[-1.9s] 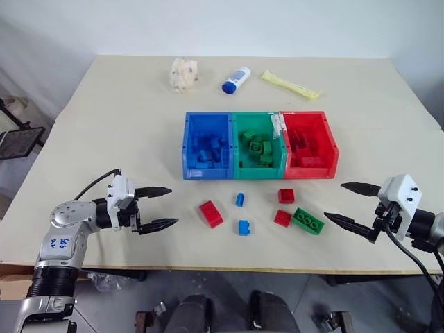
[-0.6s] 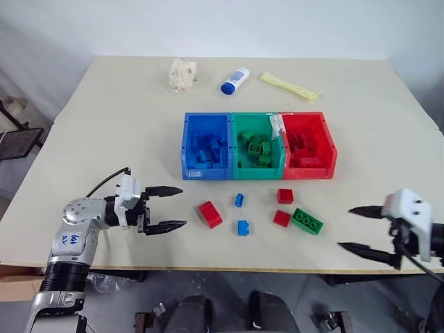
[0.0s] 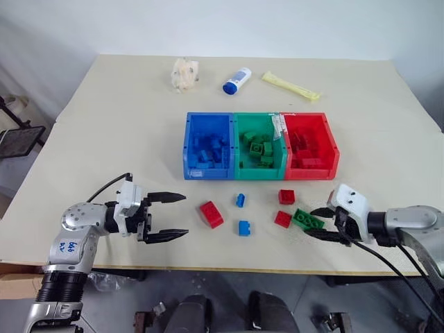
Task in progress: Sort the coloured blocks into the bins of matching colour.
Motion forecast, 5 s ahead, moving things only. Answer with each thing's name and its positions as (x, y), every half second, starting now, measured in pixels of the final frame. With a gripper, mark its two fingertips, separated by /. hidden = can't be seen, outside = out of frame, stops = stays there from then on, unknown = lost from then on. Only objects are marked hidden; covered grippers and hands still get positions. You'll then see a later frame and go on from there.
long green block: (307, 221) (290, 170) (271, 133) (262, 136) (253, 139) (246, 141) stops
square red block: (286, 196) (286, 196) (286, 196) (286, 196) (286, 196) (286, 194) (290, 183) (293, 172) (299, 161) (304, 153) (304, 153)
left gripper: (187, 198)/(189, 231) (192, 193)/(195, 226) (196, 191)/(199, 223) (196, 190)/(199, 223) (197, 190)/(200, 222) (198, 190)/(201, 222) (197, 192)/(201, 224) (196, 194)/(201, 226) (197, 193)/(202, 225) (197, 192)/(201, 225) (194, 194)/(197, 227)
right gripper: (309, 213)/(304, 232) (294, 165)/(284, 180) (281, 132)/(268, 146) (301, 152)/(288, 173) (320, 173)/(307, 199) (316, 183)/(305, 212) (305, 173)/(295, 197) (295, 163)/(285, 182) (302, 146)/(288, 169) (316, 157)/(302, 187) (337, 207)/(335, 241)

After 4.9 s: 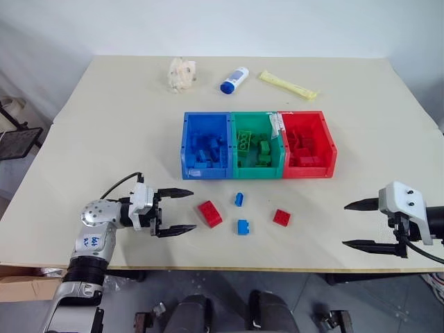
square red block: (282, 218) (282, 218) (281, 216) (299, 165) (308, 139) (308, 139) (308, 139) (308, 139) (308, 139) (311, 140) (314, 141)
left gripper: (194, 193)/(197, 226) (193, 200)/(196, 234) (193, 202)/(197, 235) (197, 195)/(202, 229) (200, 191)/(204, 224) (196, 197)/(199, 230) (185, 204)/(196, 238) (185, 214)/(198, 246) (226, 207)/(236, 242) (239, 211)/(248, 244) (253, 214)/(259, 247)
right gripper: (343, 207)/(342, 242) (294, 202)/(291, 232) (281, 207)/(279, 224) (305, 153)/(294, 170) (312, 143)/(299, 168) (321, 175)/(314, 207) (324, 190)/(324, 225) (315, 187)/(318, 223) (309, 189)/(313, 225) (308, 193)/(311, 229) (307, 196)/(308, 233)

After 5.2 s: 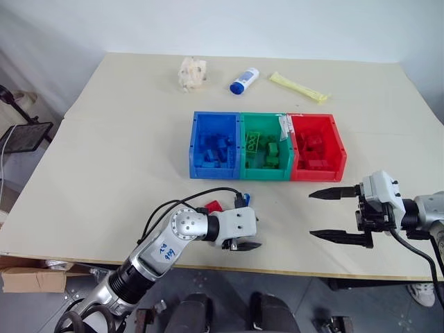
narrow blue block: (246, 200) (246, 200) (246, 200) (246, 200) (243, 200) (242, 200) (242, 200) (244, 199) (246, 197) (236, 172) (225, 148)
left gripper: (258, 219)/(262, 244) (241, 188)/(248, 210) (224, 158)/(234, 176) (209, 130)/(223, 147) (190, 169)/(198, 197) (170, 194)/(175, 227) (202, 188)/(206, 220) (226, 189)/(229, 212) (246, 190)/(248, 203) (239, 164)/(244, 179) (233, 138)/(240, 155)
right gripper: (308, 196)/(309, 232) (309, 184)/(308, 220) (310, 173)/(306, 209) (312, 164)/(305, 200) (309, 174)/(304, 208) (307, 178)/(304, 212) (307, 178)/(304, 213) (306, 181)/(302, 216) (305, 185)/(300, 219) (309, 177)/(302, 212) (312, 170)/(305, 206)

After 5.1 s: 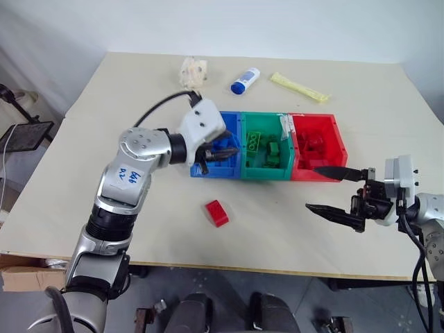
long red block: (216, 214) (215, 214) (213, 214) (213, 214) (213, 214) (213, 214) (214, 213) (217, 210) (250, 169) (300, 134) (317, 125)
left gripper: (232, 133)/(239, 150) (209, 135)/(219, 157) (191, 149)/(202, 180) (161, 183)/(164, 219) (189, 183)/(187, 219) (224, 192)/(212, 225) (227, 203)/(214, 229) (225, 203)/(220, 220) (254, 160)/(257, 179) (300, 123)/(309, 142) (292, 126)/(302, 147)
right gripper: (313, 169)/(305, 205) (319, 158)/(309, 192) (324, 152)/(313, 184) (317, 158)/(312, 189) (315, 161)/(309, 194) (311, 170)/(305, 204) (316, 176)/(308, 209) (320, 173)/(312, 205) (338, 165)/(324, 195) (362, 160)/(341, 186) (364, 160)/(342, 186)

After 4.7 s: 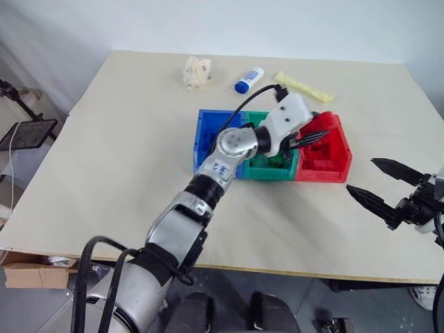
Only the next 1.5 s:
square red block: (316, 156) (312, 155) (308, 154) (306, 153)
square red block: (319, 143) (315, 142) (312, 141) (310, 141)
long red block: (320, 124) (315, 126) (311, 128) (309, 128)
left gripper: (318, 113)/(330, 131) (275, 134)/(284, 158) (233, 155)/(238, 185) (201, 169)/(205, 201)
right gripper: (370, 160)/(346, 185) (359, 160)/(338, 187) (347, 160)/(331, 189) (341, 168)/(327, 197)

